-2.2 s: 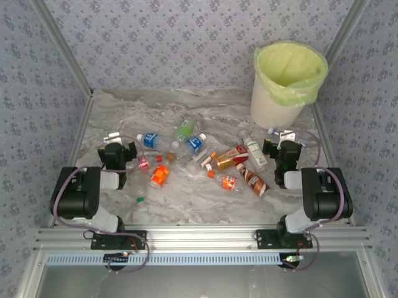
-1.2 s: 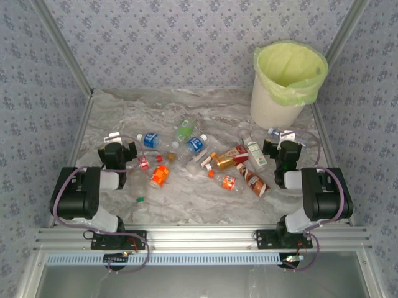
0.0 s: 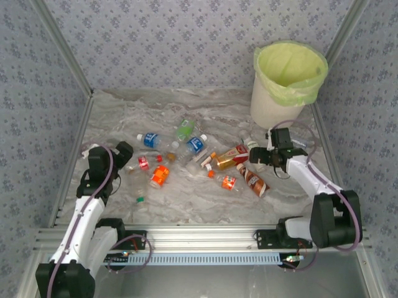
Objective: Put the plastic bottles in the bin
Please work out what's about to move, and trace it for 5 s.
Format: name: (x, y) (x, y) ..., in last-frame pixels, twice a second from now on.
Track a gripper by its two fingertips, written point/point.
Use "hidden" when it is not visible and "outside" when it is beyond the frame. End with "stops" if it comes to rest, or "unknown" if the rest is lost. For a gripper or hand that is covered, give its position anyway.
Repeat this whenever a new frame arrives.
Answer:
clear bottle with white label: (254, 151) (255, 149) (255, 139) (259, 100) (267, 62) hidden hidden hidden hidden hidden hidden
robot's left gripper: (112, 162)/(125, 146) (118, 168)/(131, 152) (119, 167)/(133, 151) (117, 171)/(132, 155) (117, 172)/(132, 156) (116, 174)/(131, 157) (116, 182)/(132, 166) (121, 190)/(141, 177) (127, 188)/(145, 179) (130, 184)/(145, 177) (131, 180)/(141, 174)
robot's right gripper: (254, 156)/(273, 158) (252, 156)/(269, 157) (252, 154)/(266, 153) (249, 125)/(263, 122) (275, 68)/(290, 68) (281, 70)/(298, 71) (278, 69)/(301, 71) (267, 90)/(292, 92) (259, 100)/(284, 103) (250, 103)/(275, 103) (237, 113)/(261, 110)

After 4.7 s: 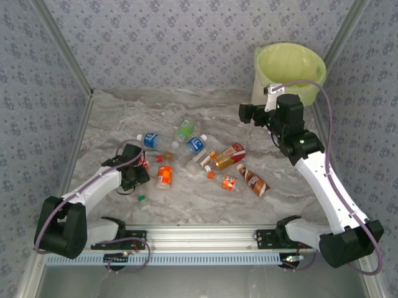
clear bottle with green cap: (137, 185) (138, 174) (162, 149) (185, 124) (188, 125) (208, 116) (261, 77) (294, 51) hidden hidden hidden
robot's left gripper: (132, 183)/(143, 178) (135, 169)/(145, 164) (158, 127)/(164, 123) (181, 113)/(187, 111) (182, 112)/(187, 110) (160, 121)/(174, 113) (123, 140)/(141, 127) (117, 158)/(133, 142) (114, 166)/(129, 149) (120, 173)/(129, 153) (127, 179)/(130, 157)
robot's right gripper: (244, 105)/(268, 103) (231, 117)/(254, 115) (207, 128)/(224, 129) (175, 150)/(187, 143) (178, 143)/(184, 141) (200, 138)/(208, 135) (261, 92)/(271, 91) (285, 74)/(294, 75) (278, 72)/(294, 74) (254, 93)/(276, 92) (232, 111)/(254, 106)

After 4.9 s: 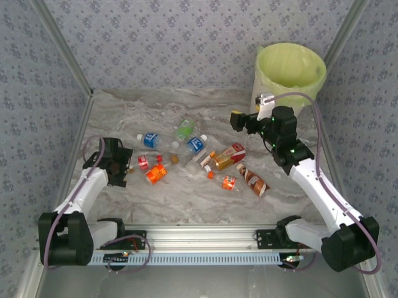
red-label cola bottle: (142, 163) (146, 165) (145, 160) (140, 147) (155, 132) (173, 127) (176, 124) (187, 118) (228, 90) (272, 52) (283, 55)
robot's left gripper: (125, 178)/(129, 156) (134, 181)/(134, 160) (133, 171)/(133, 159) (124, 162)/(126, 150) (132, 122)/(141, 115) (158, 113)/(168, 111) (158, 110)/(169, 107) (153, 112)/(172, 106) (141, 122)/(160, 113) (137, 128)/(157, 120) (130, 134)/(151, 125)
robot's right gripper: (234, 112)/(256, 107) (227, 114)/(249, 109) (227, 115)/(250, 111) (219, 119)/(239, 114) (191, 127)/(206, 115) (177, 140)/(186, 124) (179, 141)/(182, 137) (189, 136)/(193, 131) (225, 110)/(231, 107) (267, 70)/(275, 69) (281, 73)/(288, 73)

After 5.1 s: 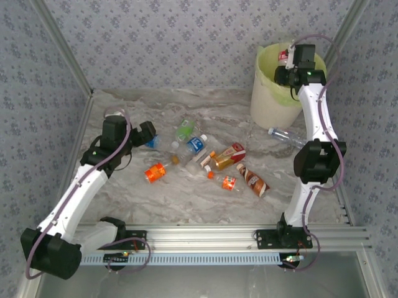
orange-label bottle with gold cap: (160, 170) (160, 170) (160, 170) (160, 170) (160, 170) (164, 165) (169, 166) (170, 167) (182, 153) (198, 138) (202, 134)
blue-label water bottle: (192, 148) (192, 148) (192, 148) (192, 148) (192, 148) (193, 146) (193, 146) (196, 142) stops
robot's left gripper: (129, 136)/(150, 127) (132, 147)/(153, 140) (134, 163)/(153, 152) (135, 177)/(156, 170) (140, 171)/(161, 169) (151, 173)/(170, 173) (158, 177)/(175, 180) (161, 178)/(173, 180) (173, 166)/(184, 169) (194, 147)/(204, 151) (200, 143)/(209, 149)
robot's right gripper: (279, 75)/(287, 75) (276, 71)/(291, 73) (266, 75)/(289, 77) (251, 96)/(275, 94) (248, 101)/(273, 98) (249, 101)/(273, 99) (248, 102)/(272, 100) (248, 103)/(272, 102) (235, 108)/(256, 108) (213, 113)/(225, 117) (203, 115)/(210, 117)

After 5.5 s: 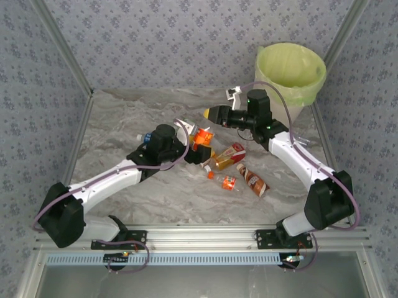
orange-label bottle with gold cap: (204, 132) (233, 108) (273, 69) (281, 60) (284, 76) hidden (296, 86) stops
robot's left gripper: (197, 140)/(211, 148) (165, 136)/(186, 139) (133, 150)/(154, 143) (126, 157)/(144, 146) (125, 158)/(144, 148) (125, 160)/(144, 149) (125, 161)/(144, 150) (125, 161)/(143, 150) (123, 163)/(141, 150) (117, 167)/(134, 153) (117, 168)/(134, 154)
robot's right gripper: (205, 113)/(209, 115) (235, 86)/(241, 87) (280, 49)/(289, 49) (288, 37)/(299, 38) (281, 62)/(290, 64) (282, 62)/(305, 68) (287, 98)/(313, 103) (278, 135)/(300, 132) (282, 153)/(296, 137) (285, 147)/(296, 131) (280, 152)/(286, 141)

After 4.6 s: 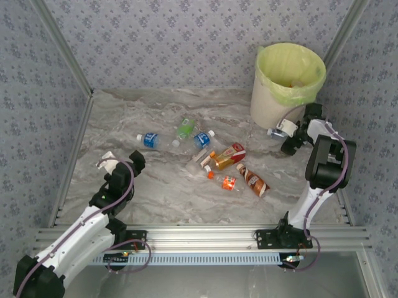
clear water bottle with white cap: (288, 138) (282, 142) (280, 144) (276, 139) (270, 129) (270, 100) (297, 55) (311, 50) hidden hidden hidden
robot's left gripper: (117, 167)/(134, 153) (117, 168)/(134, 154) (115, 169)/(131, 155) (113, 170)/(129, 155) (117, 165)/(134, 151) (127, 158)/(143, 145) (128, 159)/(145, 146) (127, 163)/(144, 149) (127, 164)/(144, 150) (128, 165)/(145, 152) (130, 162)/(147, 149)
robot's right gripper: (285, 148)/(295, 133) (279, 152)/(285, 141) (279, 153)/(285, 143) (284, 149)/(288, 141) (272, 143)/(278, 135) (260, 112)/(268, 105) (288, 64)/(299, 64) (300, 57)/(315, 59) (295, 66)/(321, 69) (301, 80)/(329, 88) (270, 118)/(294, 124)

